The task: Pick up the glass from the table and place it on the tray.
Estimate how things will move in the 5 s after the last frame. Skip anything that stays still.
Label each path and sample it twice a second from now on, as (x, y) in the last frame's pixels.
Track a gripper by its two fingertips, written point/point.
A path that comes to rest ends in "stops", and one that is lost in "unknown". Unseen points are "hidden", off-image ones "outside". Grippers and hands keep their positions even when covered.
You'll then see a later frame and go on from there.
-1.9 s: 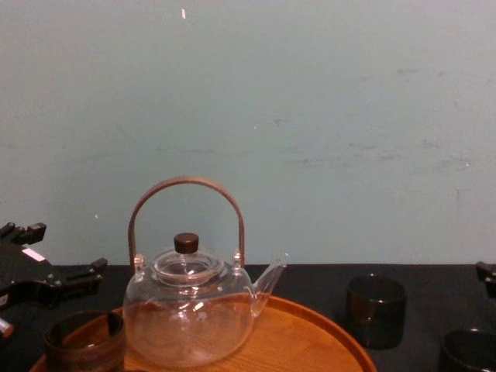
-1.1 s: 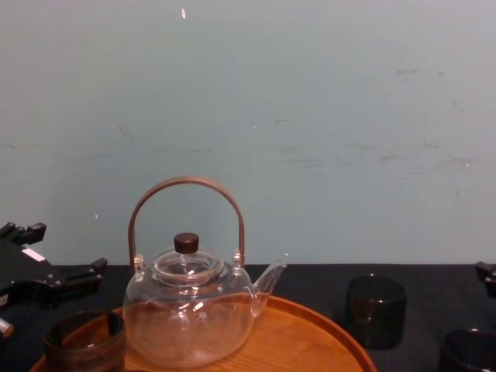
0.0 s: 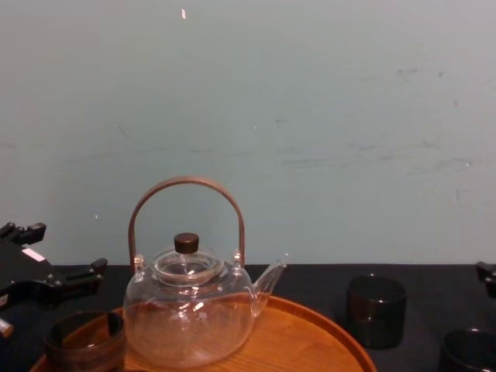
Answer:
right gripper: (480, 269)/(494, 240) outside outside outside outside outside outside outside (449, 370)/(494, 340) stops

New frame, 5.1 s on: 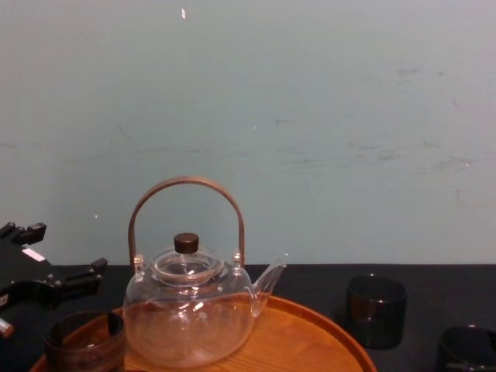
dark tinted glass cup: (470, 367) (467, 340) (436, 314) (355, 336) (304, 362) (285, 370) (285, 370) (281, 370) stops
right gripper: (449, 370)/(491, 341) (449, 343)/(489, 309) (411, 314)/(450, 275) (328, 341)/(368, 295) (277, 363)/(315, 330) (258, 370)/(294, 364) (257, 370)/(294, 370) (254, 370)/(296, 370) (253, 370)/(297, 369) (277, 370)/(319, 368) (348, 365)/(391, 353)

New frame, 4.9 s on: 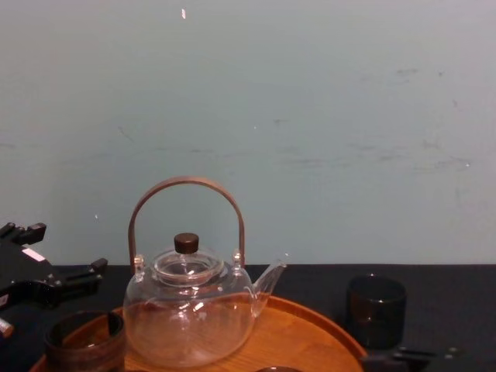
right gripper: (324, 370)/(364, 366) (446, 335)/(494, 304) (432, 322)/(482, 293) (414, 310)/(466, 286) (391, 298)/(442, 275) (369, 293)/(418, 268) (355, 294)/(405, 270) (351, 298)/(399, 275) (350, 303)/(397, 280) stops

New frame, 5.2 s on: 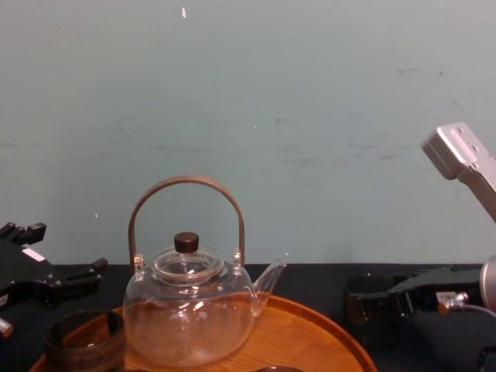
dark tinted glass cup: (372, 312) (368, 297) (362, 278) (356, 259) (315, 269) (302, 295) (303, 319) (307, 336) (308, 339) (309, 341) (309, 343)
right gripper: (351, 303)/(394, 281) (348, 289)/(390, 266) (344, 270)/(385, 245) (340, 251)/(380, 224) (301, 263)/(339, 231) (288, 281)/(325, 256) (288, 316)/(325, 283) (293, 335)/(329, 299) (293, 338)/(330, 301) (292, 341)/(331, 304) (295, 344)/(334, 305)

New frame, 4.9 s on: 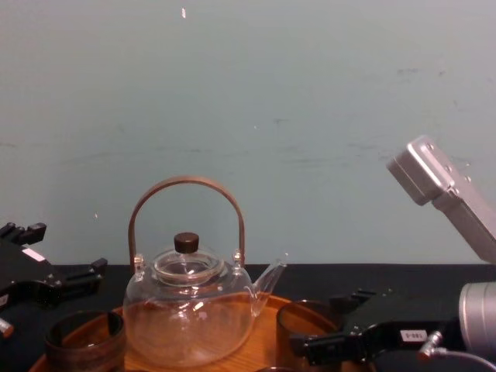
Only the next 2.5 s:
right gripper: (292, 344)/(332, 305) (312, 345)/(350, 303) (360, 336)/(394, 291) (418, 267)/(464, 236) (454, 255)/(494, 226) (455, 277)/(494, 248)

